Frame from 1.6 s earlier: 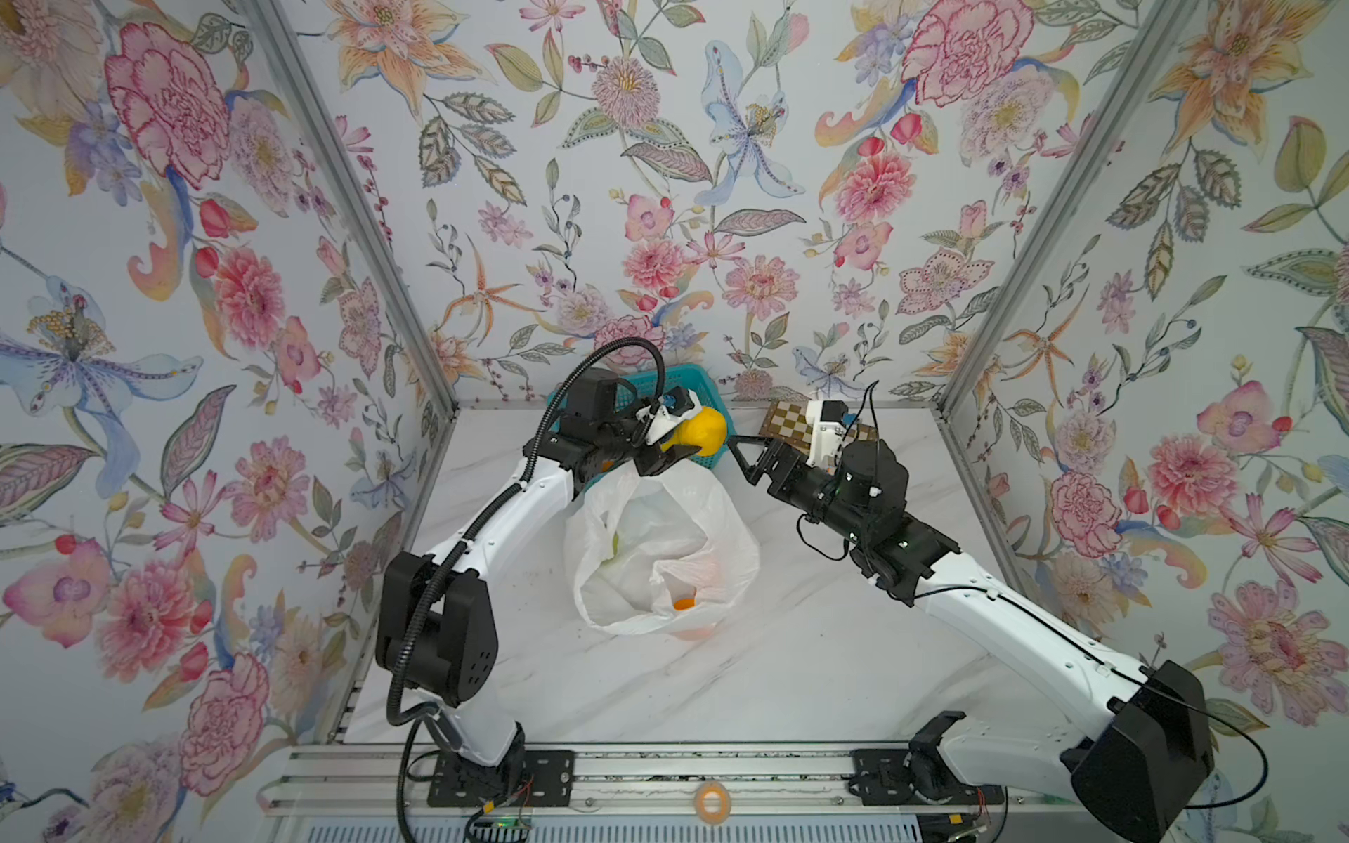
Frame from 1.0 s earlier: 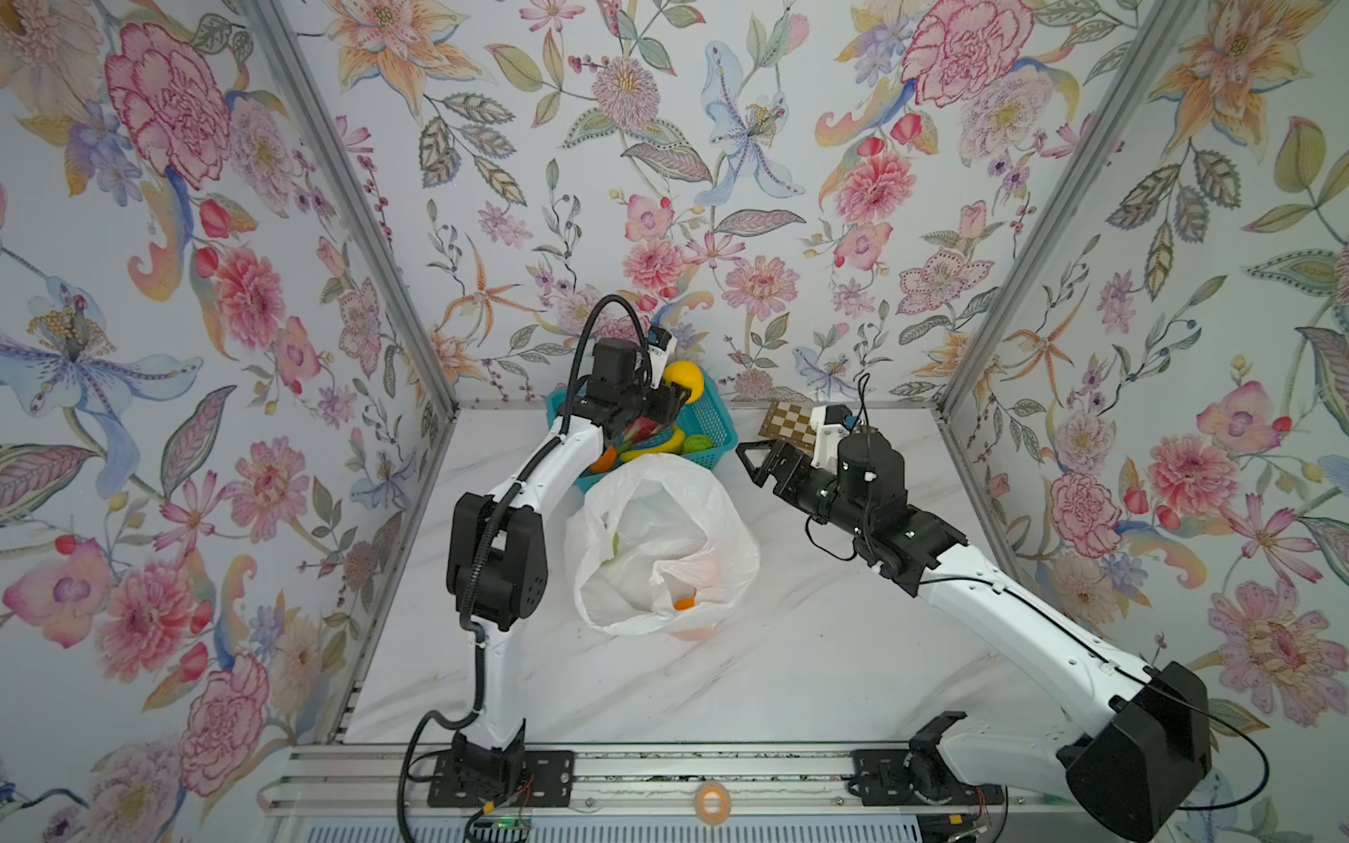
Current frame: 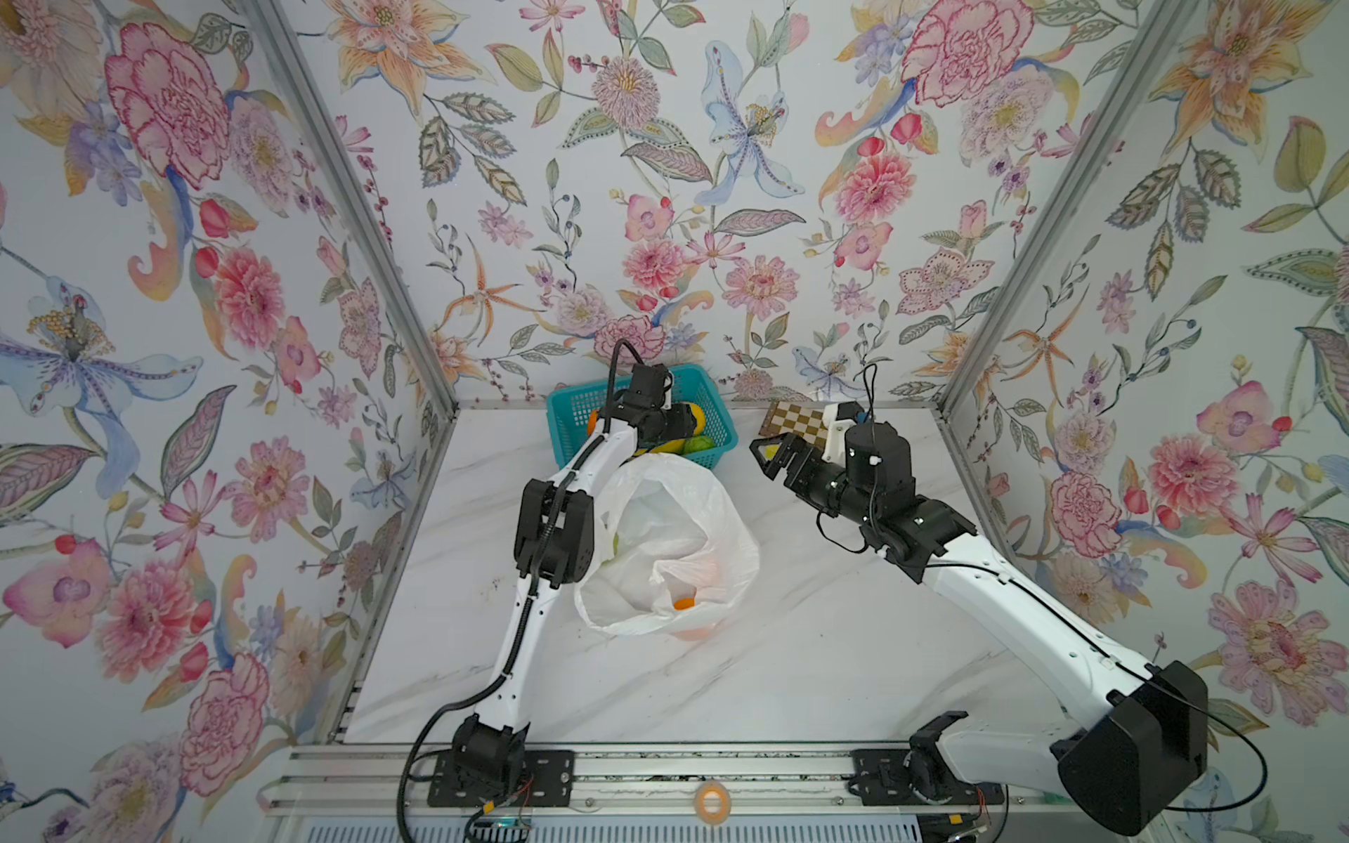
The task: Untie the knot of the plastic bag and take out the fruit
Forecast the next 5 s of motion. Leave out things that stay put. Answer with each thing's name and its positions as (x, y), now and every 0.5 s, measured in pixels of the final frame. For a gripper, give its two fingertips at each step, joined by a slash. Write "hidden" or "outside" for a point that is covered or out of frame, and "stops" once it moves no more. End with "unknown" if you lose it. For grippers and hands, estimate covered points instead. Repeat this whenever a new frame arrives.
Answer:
green apple: (607, 546) (607, 546) (607, 546) (607, 546) (607, 546) (607, 546) (607, 546) (601, 543) (608, 539) (627, 533) (656, 522)
robot's left gripper: (672, 425)/(695, 422) (667, 426)/(707, 421) (640, 374)/(687, 369) (586, 418)/(641, 426) (579, 499)/(621, 506) (572, 502)/(587, 502) (573, 491)/(577, 491) (576, 485)/(580, 485) (574, 486)/(579, 486) (570, 489)/(584, 489) (576, 445)/(612, 443)
robot's right gripper: (752, 445)/(786, 470) (753, 444)/(788, 469) (750, 446)/(784, 471) (691, 470)/(727, 488) (638, 510)/(676, 507) (603, 556)/(633, 531) (587, 563)/(619, 529) (580, 557)/(609, 528) (590, 554)/(608, 536) (613, 545)/(631, 529) (639, 538)/(658, 523)

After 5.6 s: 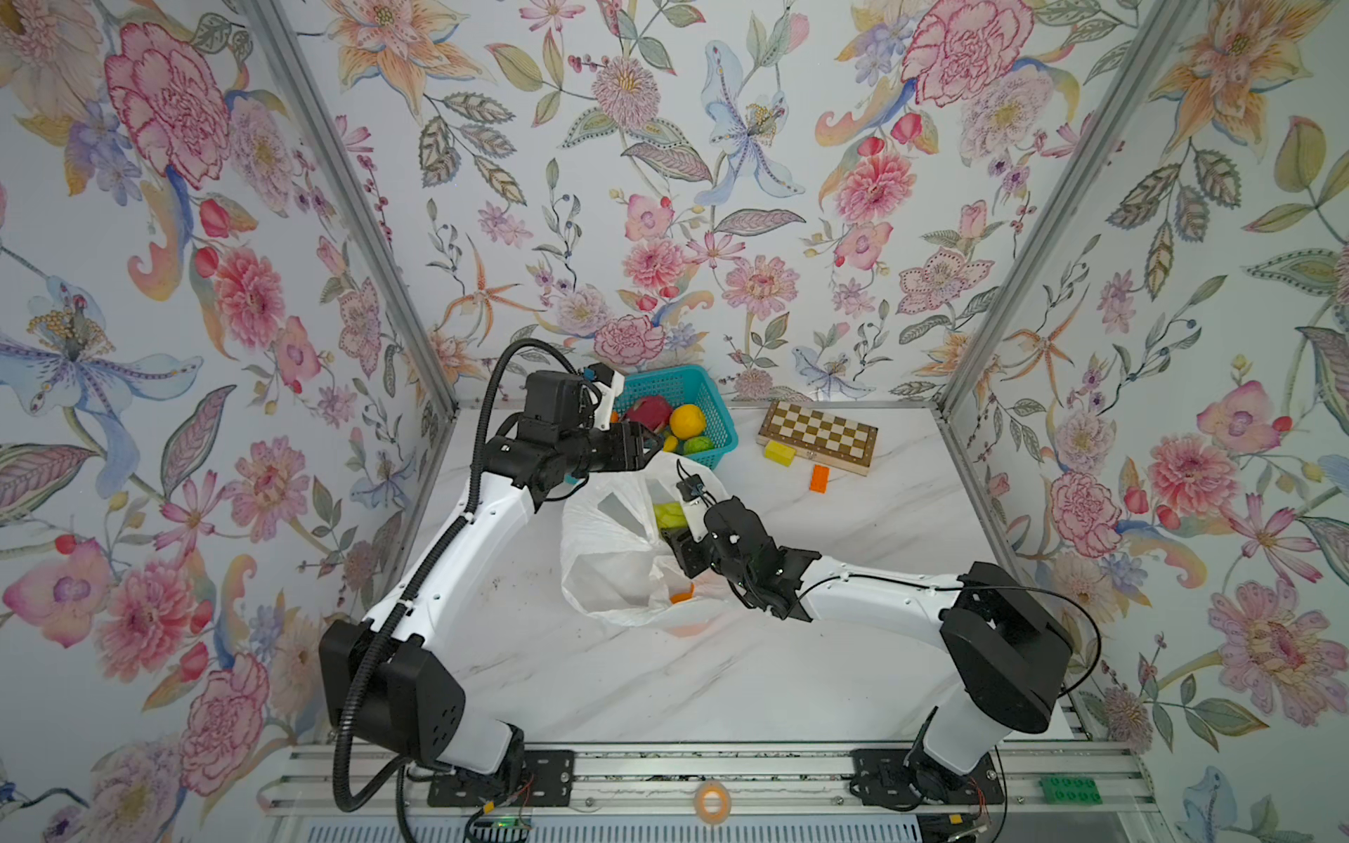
green apple: (672, 518) (674, 513) (680, 506) (683, 491) (685, 474) (687, 416) (686, 385) (685, 391) (680, 410) (676, 420) (672, 427)
robot's left gripper: (635, 445)/(663, 443) (656, 480)/(683, 479) (651, 500)/(685, 500) (664, 503)/(686, 501) (668, 478)/(688, 478) (670, 412)/(690, 414) (667, 377)/(687, 375) (668, 388)/(687, 385) (665, 412)/(683, 406) (654, 430)/(684, 420) (637, 409)/(672, 399)
robot's right gripper: (664, 531)/(685, 518) (668, 526)/(689, 517) (668, 516)/(690, 508) (668, 516)/(692, 506) (665, 505)/(706, 487) (718, 463)/(766, 454) (760, 444)/(803, 449) (773, 451)/(816, 459) (789, 449)/(828, 460) (787, 428)/(825, 439) (774, 430)/(811, 438)

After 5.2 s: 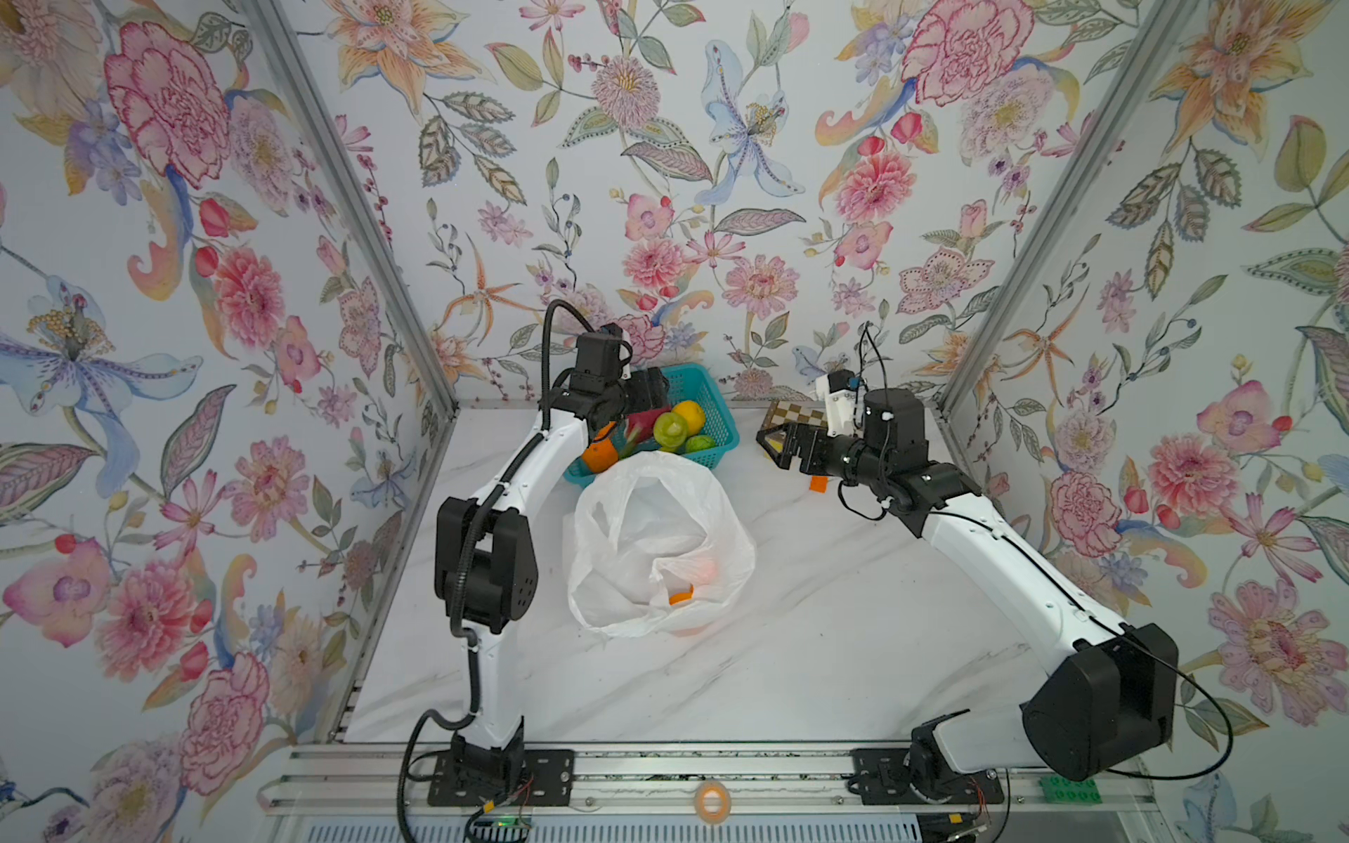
white plastic bag: (660, 546) (660, 546) (660, 550) (670, 562) (680, 573) (687, 576) (689, 581) (689, 587) (686, 587) stops
orange fruit: (700, 571) (700, 571) (700, 571) (710, 575) (719, 580) (723, 585) (721, 591) (724, 602) (721, 605) stops
orange fruit: (683, 603) (683, 603) (683, 603) (697, 603) (711, 603) (712, 606) (711, 610) (712, 620) (708, 622) stops
robot's left gripper: (628, 391)/(665, 383) (612, 415)/(652, 415) (634, 501)/(670, 507) (654, 553)/(685, 569) (668, 573)/(693, 597) (673, 577)/(696, 604) (680, 581)/(696, 620) (682, 584)/(696, 624) (680, 583)/(695, 623) (676, 575)/(696, 612) (677, 551)/(703, 579)
robot's right gripper: (758, 437)/(796, 441) (702, 481)/(732, 476) (690, 545)/(714, 539) (738, 611)/(763, 606) (736, 595)/(772, 590) (723, 527)/(742, 531) (704, 549)/(721, 552) (715, 577)/(732, 576) (706, 596)/(745, 596) (709, 597)/(732, 599) (721, 583)/(733, 584)

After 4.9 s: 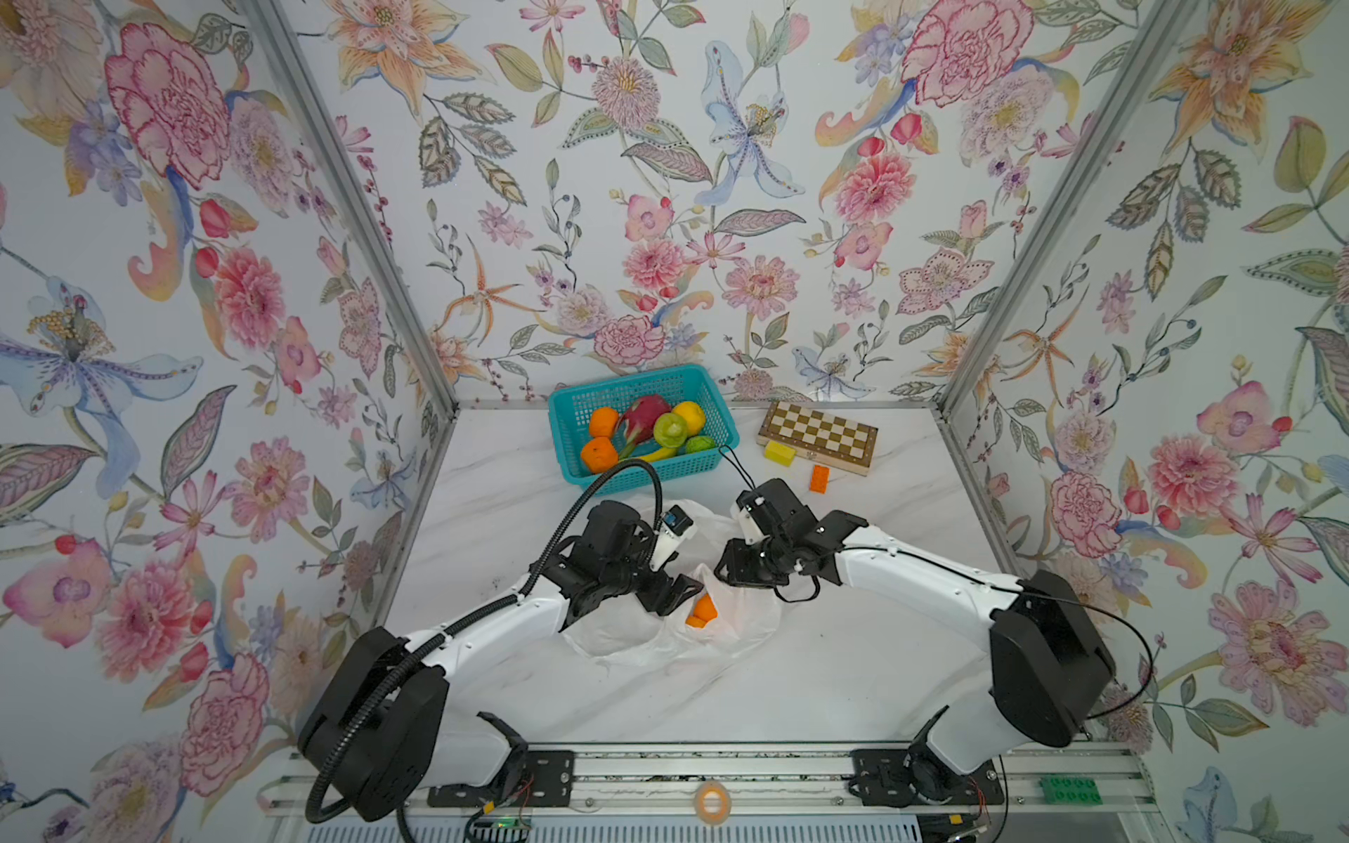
white plastic bag: (679, 586) (680, 606) (681, 616) (680, 620) (679, 620) (679, 617) (679, 610) stops
orange fruit: (712, 605) (721, 615) (722, 612) (720, 607) (720, 606) (723, 596) (723, 566) (722, 498) (721, 430) hidden hidden
robot's left gripper: (677, 557)/(701, 588) (688, 547)/(709, 569) (707, 578)/(721, 602) (706, 585)/(723, 613) (711, 593)/(725, 614) (715, 589)/(726, 606) (715, 563)/(725, 582) (721, 520)/(732, 539) (706, 419)/(722, 431) (654, 369)/(675, 370) (615, 403)/(635, 402)
robot's right gripper: (715, 575)/(730, 576) (741, 641)/(749, 638) (738, 644)/(750, 640) (735, 625)/(749, 621) (736, 634)/(750, 630) (736, 625)/(763, 619) (743, 589)/(781, 585) (768, 523)/(814, 519) (762, 495)/(805, 488) (753, 484)/(795, 478) (741, 482)/(783, 476)

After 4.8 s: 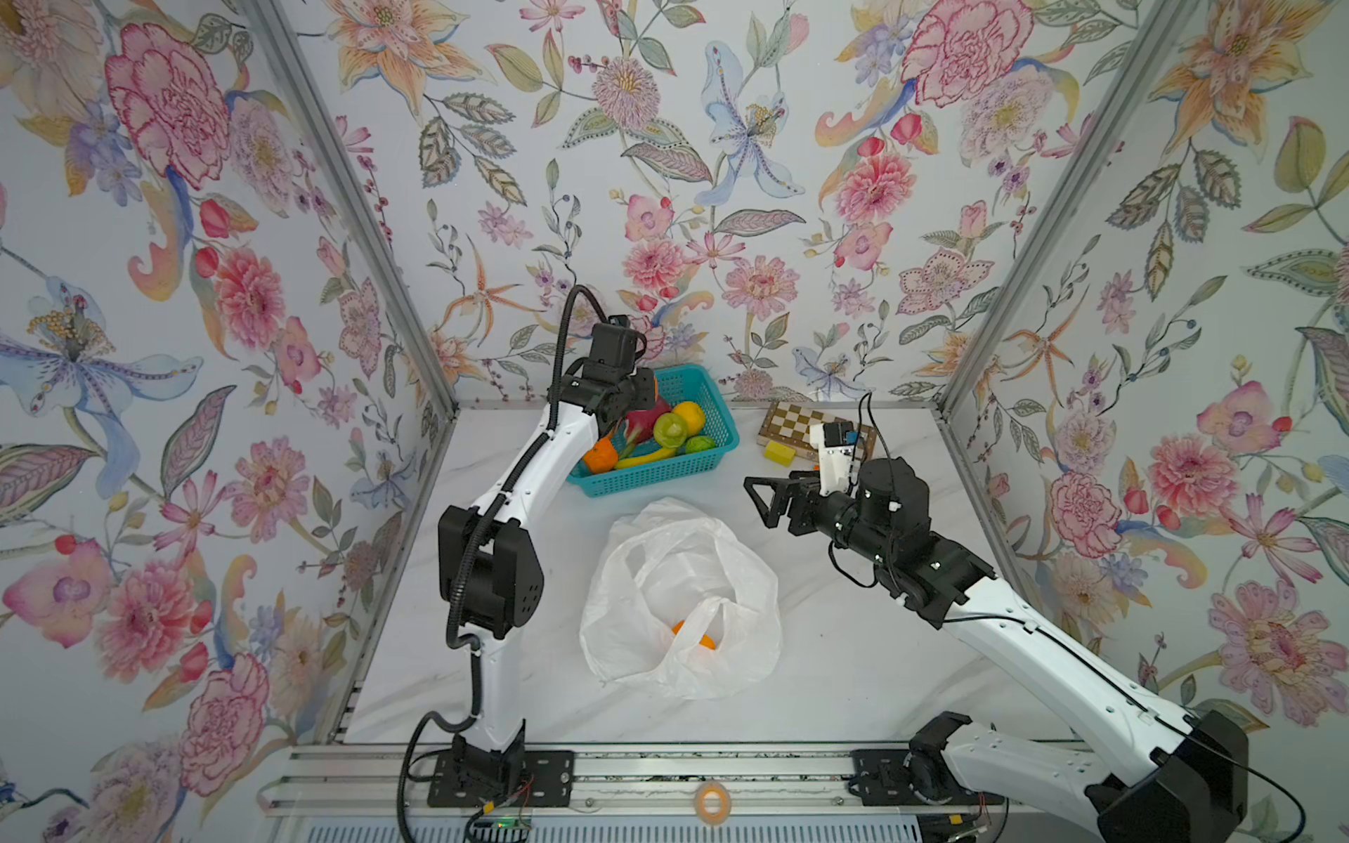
white plastic bag: (681, 601) (681, 601) (681, 601) (681, 601) (681, 601) (680, 601) (677, 603) (668, 609) (694, 573) (689, 561) (679, 573)
orange fruit: (696, 636) (696, 636) (696, 636) (696, 636) (696, 636) (695, 636) (694, 636) (681, 645) (679, 624) (666, 603) (668, 607)
robot's left gripper: (625, 384)/(645, 383) (613, 420)/(632, 418) (624, 436)/(645, 430) (617, 434)/(647, 425) (590, 405)/(625, 395) (585, 502)/(622, 496) (592, 571)/(630, 565) (603, 577)/(639, 573) (660, 487)/(668, 486) (661, 468)/(688, 465) (612, 486)/(647, 487)
robot's right gripper: (746, 481)/(789, 476) (738, 487)/(779, 481) (741, 486)/(782, 480) (746, 486)/(787, 481) (737, 514)/(767, 510) (688, 573)/(705, 568) (681, 635)/(701, 630) (676, 662)/(703, 656) (675, 632)/(703, 628) (633, 639)/(666, 630) (648, 590)/(673, 589)

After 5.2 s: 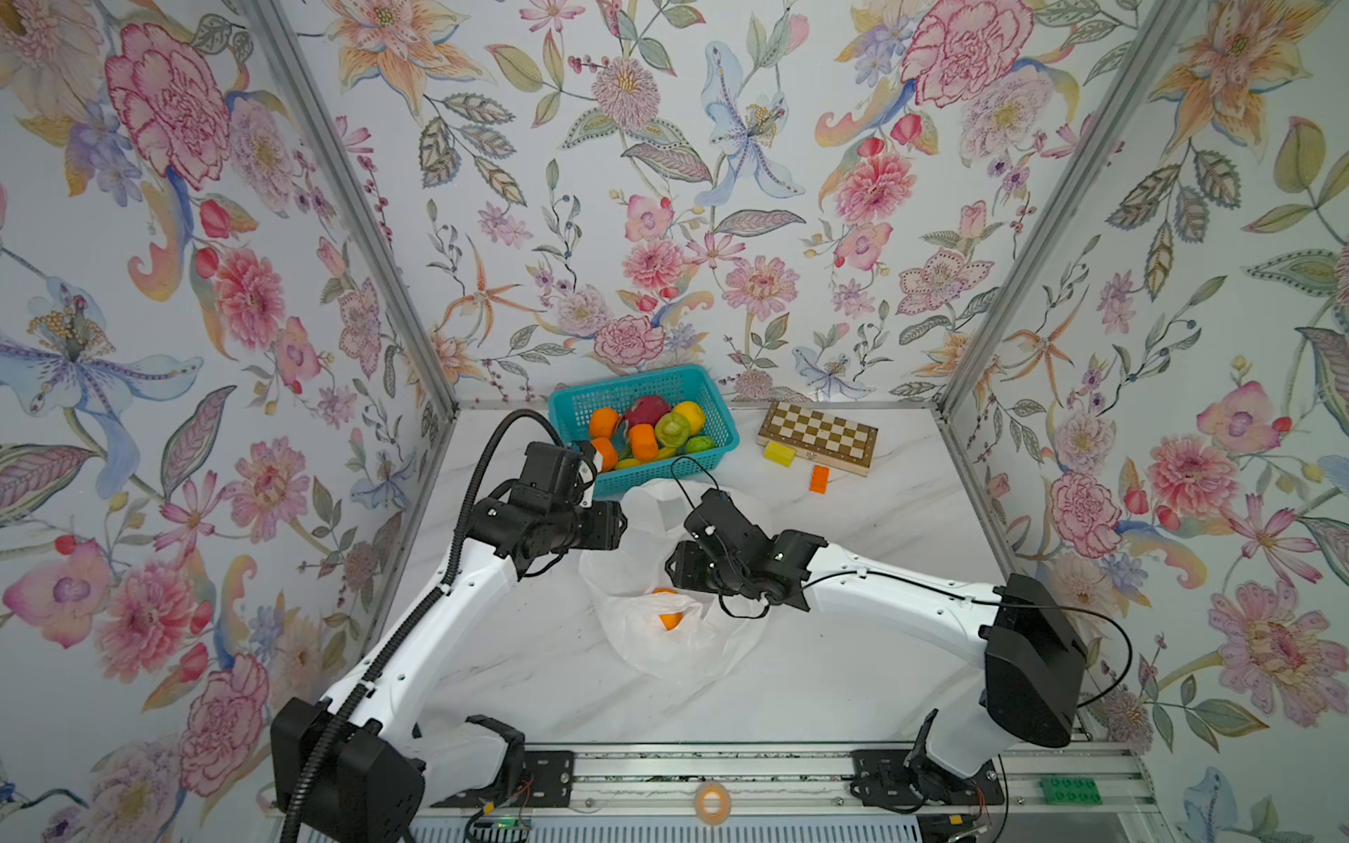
orange fruit: (668, 609) (668, 614) (667, 619) (665, 613) (665, 589) (667, 560) (668, 539) (670, 524) (671, 510) (671, 482) (666, 432)
robot's left gripper: (594, 522)/(626, 523) (608, 595)/(633, 598) (615, 628)/(626, 629) (616, 632)/(627, 632) (617, 629)/(629, 629) (615, 592)/(638, 593) (618, 533)/(648, 544) (640, 486)/(672, 529) (662, 478)/(684, 526) (663, 481)/(677, 506) (654, 418)/(676, 435)
robot's right gripper: (666, 567)/(687, 571) (649, 597)/(677, 605) (646, 607)/(677, 619) (651, 599)/(671, 606) (658, 572)/(673, 577) (665, 555)/(677, 560) (671, 524)/(682, 530) (677, 498)/(686, 509) (676, 492)/(682, 505) (676, 489)/(682, 505) (712, 442)/(722, 477)

